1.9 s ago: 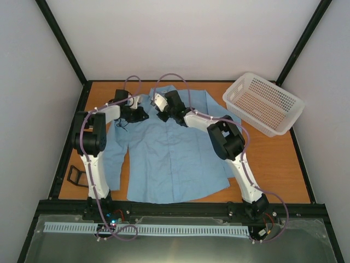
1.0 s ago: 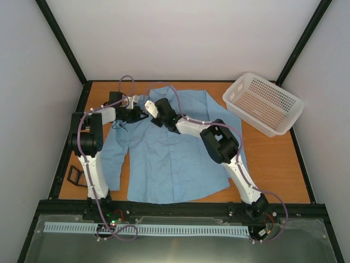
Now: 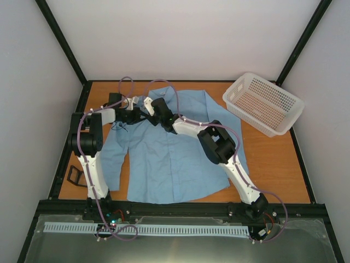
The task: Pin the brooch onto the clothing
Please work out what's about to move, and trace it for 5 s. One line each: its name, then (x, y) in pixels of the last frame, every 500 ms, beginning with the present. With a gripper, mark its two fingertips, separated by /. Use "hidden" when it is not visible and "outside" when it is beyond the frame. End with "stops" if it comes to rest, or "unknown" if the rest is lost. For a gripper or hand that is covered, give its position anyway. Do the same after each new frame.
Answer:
robot's left gripper: (148, 117)/(148, 117) (149, 116)/(149, 116) (144, 117)/(148, 115) (137, 109)/(140, 107) (141, 111)/(143, 108) (143, 110)/(144, 107) (146, 109)/(146, 108) (147, 110)/(147, 109) stops

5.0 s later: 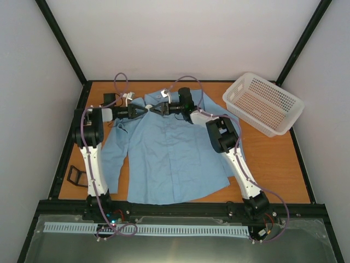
robot's left gripper: (148, 111)/(148, 111) (149, 111)/(149, 111) (149, 109)/(149, 109) (149, 111)/(149, 111) (148, 109)/(148, 109) (148, 109)/(148, 109) (149, 109)/(149, 109) (148, 109)/(148, 109) (151, 110)/(151, 110) (147, 109)/(147, 110) (144, 118)/(146, 120)
robot's right gripper: (150, 110)/(152, 109) (151, 113)/(152, 113) (149, 111)/(151, 111) (149, 111)/(150, 111) (149, 110)/(150, 110) (149, 109)/(150, 110) (149, 109)/(150, 110) (150, 109)/(151, 112) (155, 111)/(158, 113) (160, 103)/(167, 105) (173, 107)/(184, 112)

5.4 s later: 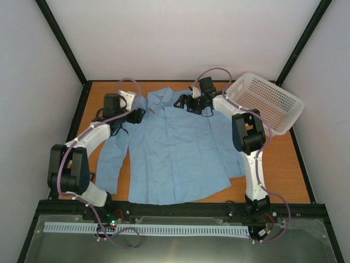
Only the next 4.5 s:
light blue shirt: (171, 147) (171, 147) (171, 146) (170, 139) stops
robot's left gripper: (132, 108)/(145, 112) (131, 114)/(140, 109) (122, 115)/(131, 108) (118, 105)/(127, 98) (120, 104)/(131, 98) (133, 137)/(145, 131) (135, 151)/(145, 145) (126, 139)/(140, 132) (84, 82)/(106, 82) (65, 80)/(90, 79)
robot's right gripper: (174, 106)/(186, 111) (179, 97)/(190, 96) (196, 101)/(206, 100) (202, 97)/(213, 96) (190, 92)/(208, 90) (195, 133)/(213, 130) (202, 148)/(220, 145) (204, 132)/(224, 130) (234, 90)/(261, 89) (279, 99)/(309, 103)

